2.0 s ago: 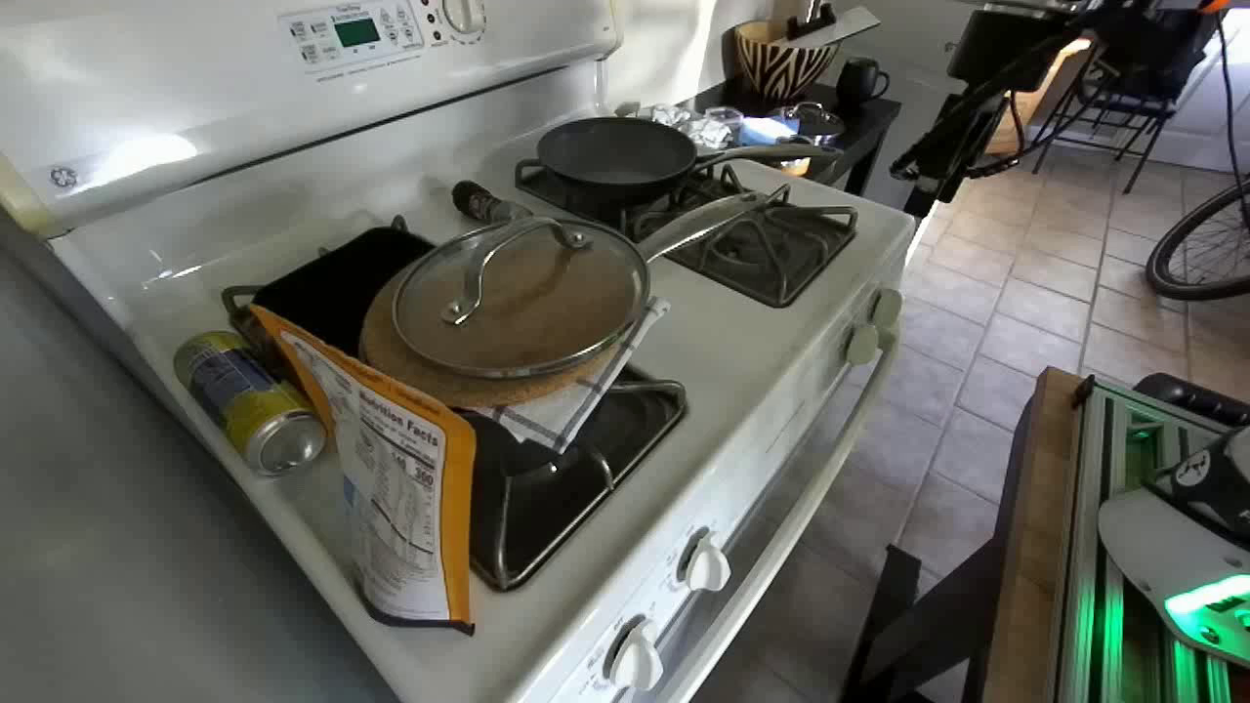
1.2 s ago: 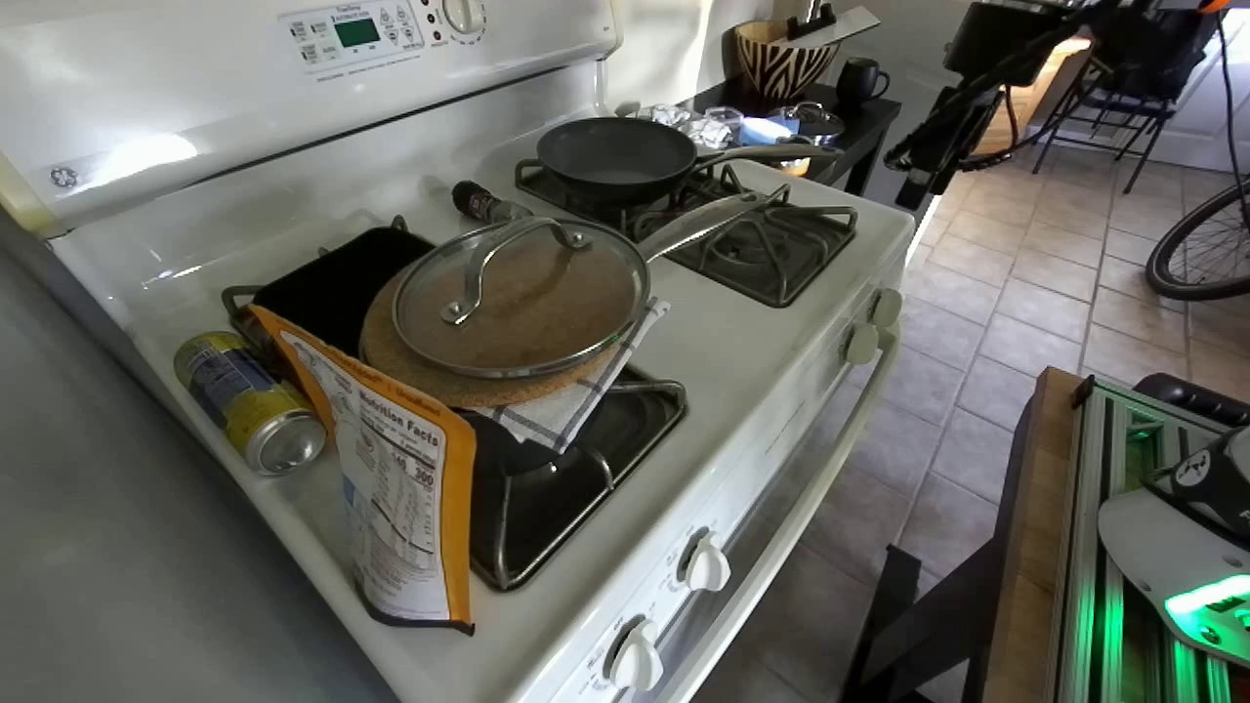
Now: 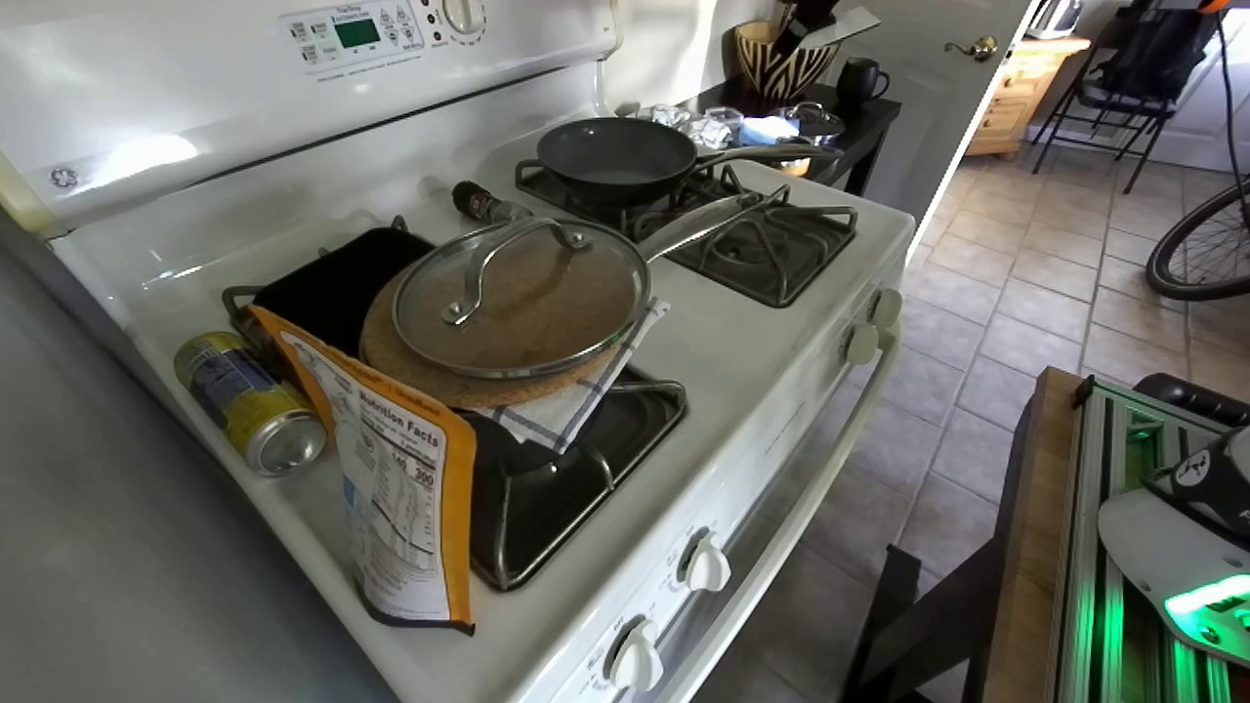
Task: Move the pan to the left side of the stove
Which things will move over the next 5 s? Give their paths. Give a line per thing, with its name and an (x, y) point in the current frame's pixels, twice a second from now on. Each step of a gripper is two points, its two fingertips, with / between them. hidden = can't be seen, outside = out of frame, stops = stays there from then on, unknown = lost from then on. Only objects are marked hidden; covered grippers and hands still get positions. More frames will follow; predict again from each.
dark frying pan: (633, 158) (633, 158) (633, 158) (633, 158) (633, 158) (633, 157) (634, 154) (632, 148) (628, 137) (636, 116) (635, 99)
gripper: (796, 20)/(780, 52) (786, 36)/(772, 70) (761, 105)/(744, 138) (749, 144)/(731, 177) (747, 160)/(727, 192) (734, 181)/(726, 195) (729, 186)/(727, 188) (723, 162)/(722, 164) (726, 138)/(725, 140) (744, 104)/(744, 106) (749, 54)/(750, 57)

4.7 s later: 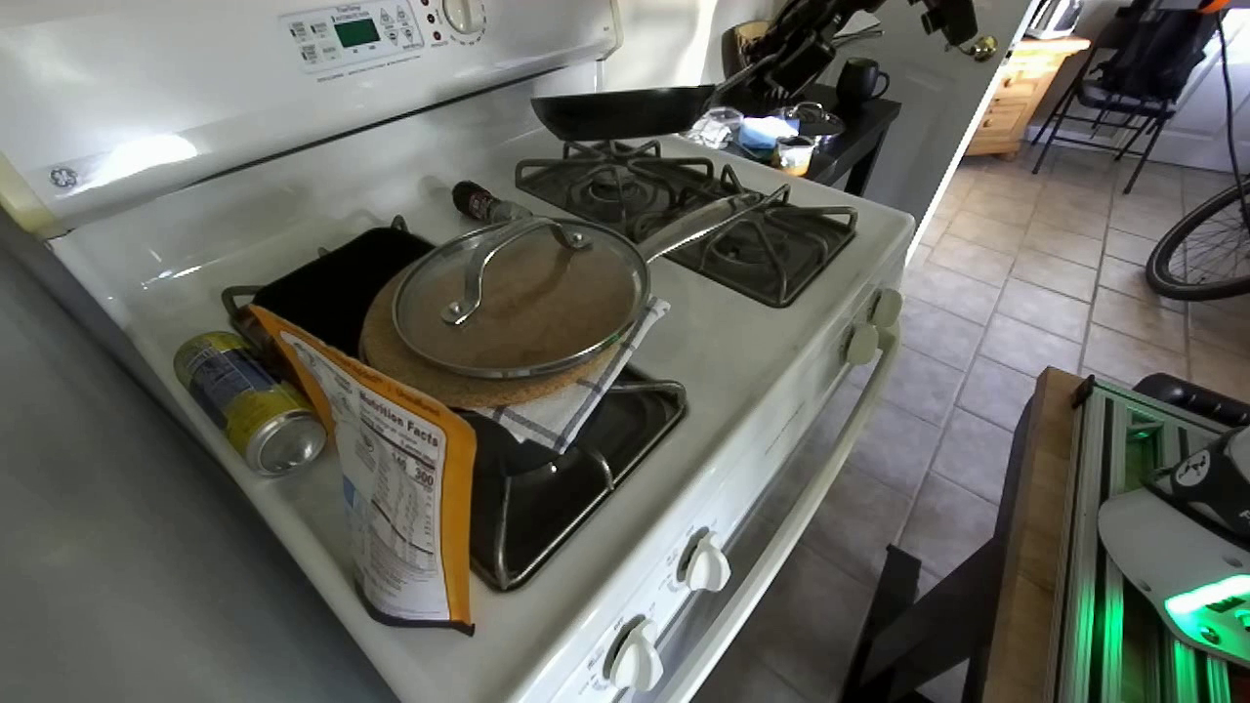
dark frying pan: (641, 107) (633, 95) (622, 98) (586, 124) (521, 119) (476, 141) (434, 163) (408, 181) (398, 199) (380, 221) (366, 241)
gripper: (749, 92)/(750, 94) (745, 32)/(746, 35) (744, 57)/(745, 61) (696, 70)/(698, 73) (622, 32)/(625, 37) (554, 51)/(557, 56) (533, 74)/(536, 78) (512, 98)/(516, 102) (495, 101)/(498, 105) (480, 127)/(483, 131) (460, 141)/(463, 145)

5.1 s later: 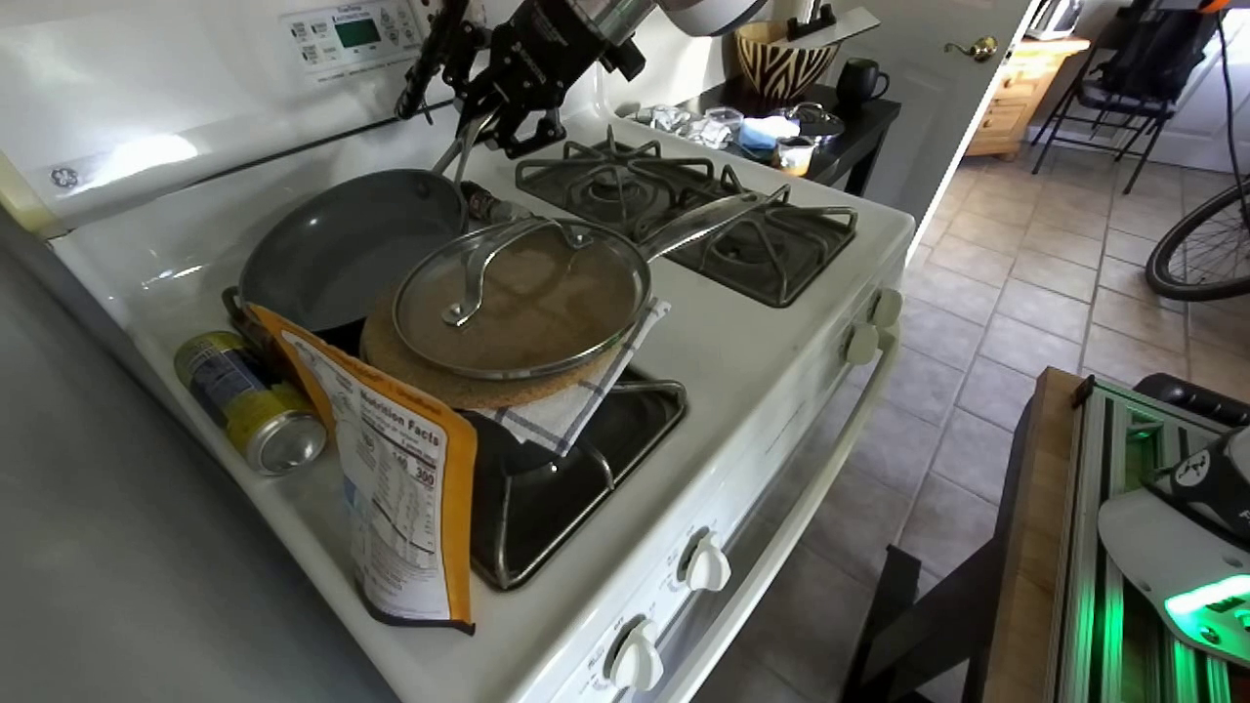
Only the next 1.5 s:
gripper: (458, 147)/(462, 151) (459, 167)/(463, 170) (475, 175)/(510, 206) (452, 74)/(515, 137)

